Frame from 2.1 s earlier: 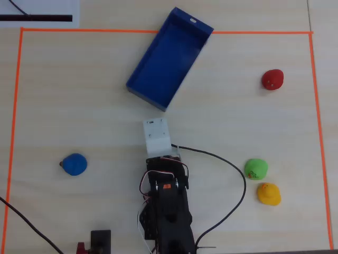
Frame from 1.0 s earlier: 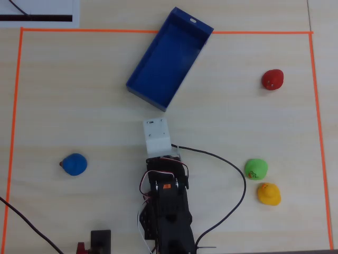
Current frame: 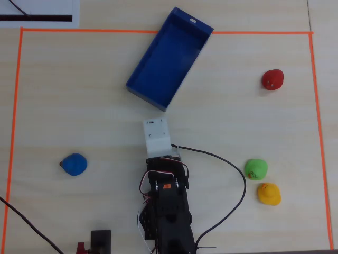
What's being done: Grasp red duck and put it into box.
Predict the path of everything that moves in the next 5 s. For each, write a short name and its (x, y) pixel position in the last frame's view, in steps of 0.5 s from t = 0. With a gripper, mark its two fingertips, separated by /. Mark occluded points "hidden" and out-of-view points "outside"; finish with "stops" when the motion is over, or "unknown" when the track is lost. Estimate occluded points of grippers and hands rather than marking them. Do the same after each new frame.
gripper: (163, 159)/(163, 159) (163, 159)/(163, 159) (163, 158)/(163, 158) (176, 117)/(176, 117) (223, 63)/(223, 63) (283, 58)/(273, 50) (287, 64)/(272, 53) (290, 76)/(276, 65) (285, 77)/(271, 66) (281, 78)/(269, 70) (278, 78)/(275, 76)

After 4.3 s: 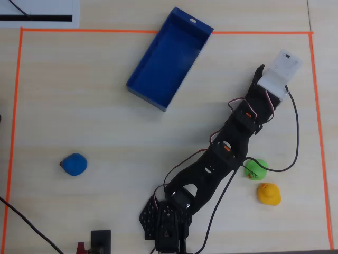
gripper: (283, 76)/(269, 66) (278, 78)/(275, 76) (282, 73)/(279, 71) (232, 56)/(228, 54) (182, 63)/(178, 62) (172, 57)/(169, 56) (171, 59)/(165, 57) (177, 41)/(165, 38) (180, 78)/(180, 78) (167, 136)/(167, 136) (165, 150)/(165, 150)

